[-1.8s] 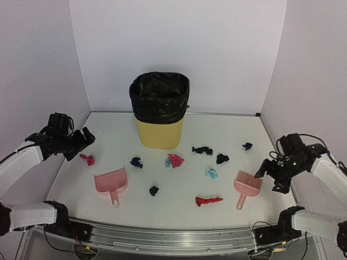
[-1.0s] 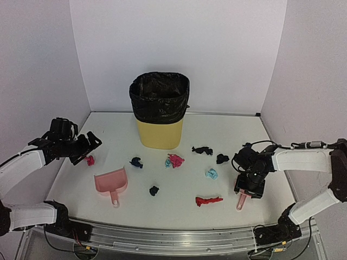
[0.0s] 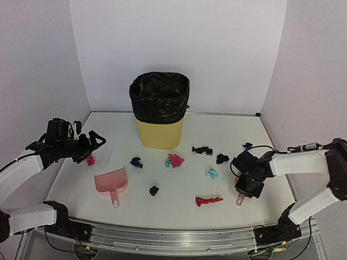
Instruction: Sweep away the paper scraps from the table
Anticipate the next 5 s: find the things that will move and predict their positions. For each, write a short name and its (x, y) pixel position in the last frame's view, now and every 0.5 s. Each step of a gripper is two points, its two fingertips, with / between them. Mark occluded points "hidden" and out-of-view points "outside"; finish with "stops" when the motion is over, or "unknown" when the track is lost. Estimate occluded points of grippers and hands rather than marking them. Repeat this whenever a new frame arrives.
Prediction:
pink hand brush: (246, 184) (238, 168) (213, 148) (198, 140) (195, 140) (193, 138) (192, 138) (191, 139) (144, 145) (101, 137) (77, 143)
robot's left gripper: (90, 152)/(105, 141) (114, 150)/(127, 143) (159, 162)/(175, 165) (172, 158)/(188, 162) (179, 156)/(191, 158) (181, 157)/(189, 157) (183, 155)/(187, 155) (177, 156)/(179, 156) (136, 156)/(138, 155) (97, 142)/(99, 142) (73, 143)/(75, 142)
robot's right gripper: (242, 192)/(245, 194) (239, 179)/(241, 181) (208, 159)/(209, 162) (193, 150)/(195, 153) (191, 152)/(192, 155) (188, 149)/(189, 152) (188, 149)/(189, 152) (190, 147)/(195, 155) (223, 148)/(241, 159) (234, 150)/(254, 158) (232, 155)/(252, 163)

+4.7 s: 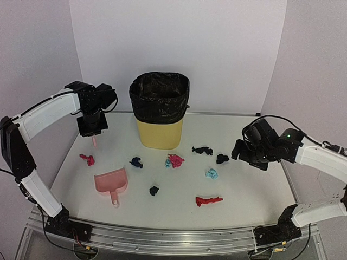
pink hand brush: (93, 131) (71, 148) (89, 157) (112, 154) (131, 156) (148, 161) (164, 164) (155, 162) (140, 177) (164, 176) (163, 167)
long pink paper scrap: (88, 159) (88, 159) (94, 160) (118, 159) (136, 159) (152, 165) (168, 170) (167, 170) (165, 170) hidden (171, 168)
navy paper scrap: (136, 162) (136, 162) (136, 162) (136, 162) (143, 165) (158, 172) (173, 180) (177, 182) (177, 182) (178, 182) (180, 180)
small light blue paper scrap: (168, 163) (168, 163) (168, 163) (168, 163) (168, 163) (168, 163) (177, 167) (180, 168) stops
crumpled pink paper scrap: (176, 160) (176, 160) (176, 160) (176, 160) (176, 160) (176, 160) (183, 162) stops
small black paper ball: (154, 191) (154, 191) (154, 191) (154, 191) (154, 191) (154, 191) (154, 191) (154, 191) (154, 191) (166, 197) (166, 202)
robot's left gripper: (92, 135)/(94, 135) (72, 146)/(74, 146) (94, 153)/(96, 154) (114, 152)/(116, 152) (133, 152)/(135, 153) (149, 158)/(151, 159) (165, 163)/(167, 164) (155, 158)/(157, 159) (132, 175)/(134, 176) (154, 177)/(157, 177) (163, 164)/(165, 164)
robot's right gripper: (233, 153)/(253, 161) (232, 156)/(252, 163) (235, 158)/(255, 165) (242, 157)/(261, 164) (244, 158)/(263, 166) (245, 159)/(264, 167) (246, 162)/(264, 170) (246, 164)/(264, 171) (243, 169)/(262, 175) (246, 165)/(265, 172) (248, 164)/(267, 171)

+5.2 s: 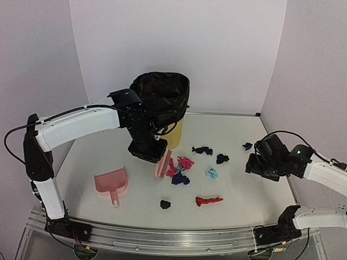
pink hand brush: (162, 163) (150, 185) (150, 201) (162, 192) (165, 171) (152, 147) (176, 133) (203, 116) (214, 106) (216, 105) (215, 108)
small black paper ball: (165, 204) (165, 204) (168, 204) (174, 201) (180, 194) stops
robot's left gripper: (154, 162)/(156, 162) (136, 181)/(138, 182) (137, 196)/(140, 196) (155, 183)/(157, 182) (159, 166)/(161, 165) (141, 146)/(143, 146) (160, 141)/(162, 141) (188, 125)/(189, 125) (194, 123)/(195, 122) (197, 124)/(198, 123) (184, 133)/(199, 126)
robot's right gripper: (248, 165)/(266, 171) (245, 168)/(265, 172) (244, 169)/(263, 173) (246, 167)/(265, 171) (248, 165)/(267, 170) (247, 162)/(266, 165) (221, 155)/(235, 158) (216, 140)/(221, 147) (220, 119)/(222, 128) (218, 107)/(217, 111) (217, 110)/(217, 110)

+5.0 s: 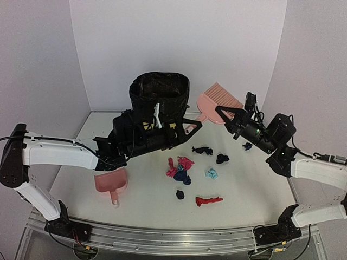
pink hand brush: (216, 106) (202, 135) (197, 142) (189, 134) (173, 109) (162, 92) (159, 89) (159, 88) (159, 90) (160, 93) (183, 102)
robot's left gripper: (187, 132)/(200, 124) (164, 135)/(179, 129) (180, 153)/(187, 149) (186, 150)/(186, 149) (166, 125)/(167, 124) (163, 105)/(164, 104) (163, 102)/(164, 100) (162, 100)/(162, 99) (163, 102)/(163, 101) (164, 103)/(164, 102) (157, 123)/(169, 111)
robot's right gripper: (217, 108)/(217, 109) (204, 135)/(204, 135) (199, 143)/(199, 143) (199, 142)/(198, 143) (204, 123)/(205, 130) (203, 108)/(200, 117) (191, 112)/(190, 121) (187, 102)/(185, 111) (186, 101)/(184, 107) (185, 103)/(185, 104) (201, 112)/(201, 112)

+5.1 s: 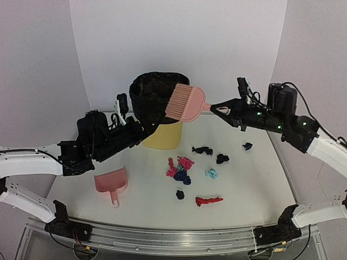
pink hand brush: (189, 104) (246, 141) (259, 145) (264, 141) (250, 145) (231, 155) (210, 165) (216, 140) hidden hidden hidden
small light blue paper scrap: (180, 168) (180, 168) (180, 168) (180, 168) (180, 168) (179, 168) (177, 168) (176, 169) stops
small navy paper scrap: (247, 146) hidden (247, 146) (247, 146) (241, 148) (221, 155) (198, 164) (193, 166) (193, 166) (193, 166) (191, 170)
long black paper scrap: (202, 150) (202, 150) (202, 150) (202, 150) (202, 150) hidden hidden (197, 151) (197, 151) (195, 155) (194, 164)
crumpled black paper scrap: (222, 159) (222, 159) (222, 159) (222, 159) (222, 159) (216, 164) (204, 174) (202, 176) stops
light blue paper scrap: (211, 174) (211, 174) (211, 174) (211, 174) (211, 174) (211, 177) (210, 182) stops
robot's left gripper: (151, 125)/(164, 114) (130, 164)/(153, 158) (130, 165)/(154, 161) (129, 161)/(154, 158) (135, 160)/(159, 158) (130, 162)/(154, 160) (127, 163)/(150, 159) (125, 164)/(148, 159) (119, 169)/(141, 162) (117, 169)/(140, 162) (122, 173)/(145, 167)
robot's right gripper: (211, 109)/(212, 109) (254, 136)/(255, 136) (268, 133)/(268, 133) (265, 132)/(266, 132) (248, 138)/(249, 138) (226, 150)/(226, 149) (205, 160)/(206, 160) (215, 137)/(215, 137) (207, 129)/(207, 128) (198, 147)/(198, 146) (191, 162)/(191, 162)

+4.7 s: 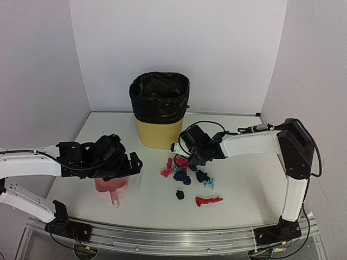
pink hand brush: hidden hidden hidden (237, 157) (234, 175) (231, 193) (221, 196) (203, 182) (198, 174) (222, 166) (237, 159)
long pink paper scrap: (168, 169) (164, 170) (163, 170) (163, 170) (163, 170) (163, 170) (163, 170) (159, 171) (155, 173) stops
small light blue paper scrap: (176, 169) (172, 171) (171, 172) (171, 172) (171, 172) (171, 172) (171, 172) (168, 173) stops
crumpled pink paper scrap: (182, 164) (179, 168) (178, 170) (178, 170) (178, 170) (178, 170) (178, 170) (173, 169) (169, 166) stops
small navy paper scrap: (193, 166) (190, 173) (189, 175) (189, 175) (189, 175) (189, 175) (189, 175) (184, 168) (178, 162) stops
long black paper scrap: (194, 160) (194, 167) (194, 170) (194, 170) (194, 170) (194, 170) (194, 170) (183, 162) (177, 156) stops
crumpled black paper scrap: (202, 176) (202, 178) (202, 178) (202, 178) (202, 178) (202, 178) (202, 178) (193, 169) (187, 163) stops
light blue paper scrap: (209, 184) (210, 184) (210, 184) (210, 184) (210, 184) (210, 184) (210, 184) (197, 177) (191, 169) stops
long red paper scrap: (208, 201) (208, 201) (208, 201) (208, 201) (208, 201) (208, 201) (204, 201) (194, 197) (188, 194) stops
robot's left gripper: (118, 170)/(141, 164) (124, 173)/(147, 167) (127, 169)/(151, 164) (135, 163)/(158, 160) (135, 162)/(158, 160) (135, 163)/(158, 161) (132, 164)/(155, 162) (128, 164)/(151, 161) (123, 166)/(146, 162) (121, 169)/(144, 163) (116, 184)/(140, 176)
robot's right gripper: (195, 151)/(195, 151) (192, 164)/(192, 163) (214, 140)/(214, 139) (241, 155)/(241, 155) (243, 184)/(243, 184) (241, 191)/(242, 192) (223, 180)/(223, 180) (206, 169)/(206, 169) (199, 159)/(199, 160) (227, 150)/(228, 150) (245, 156)/(246, 156)

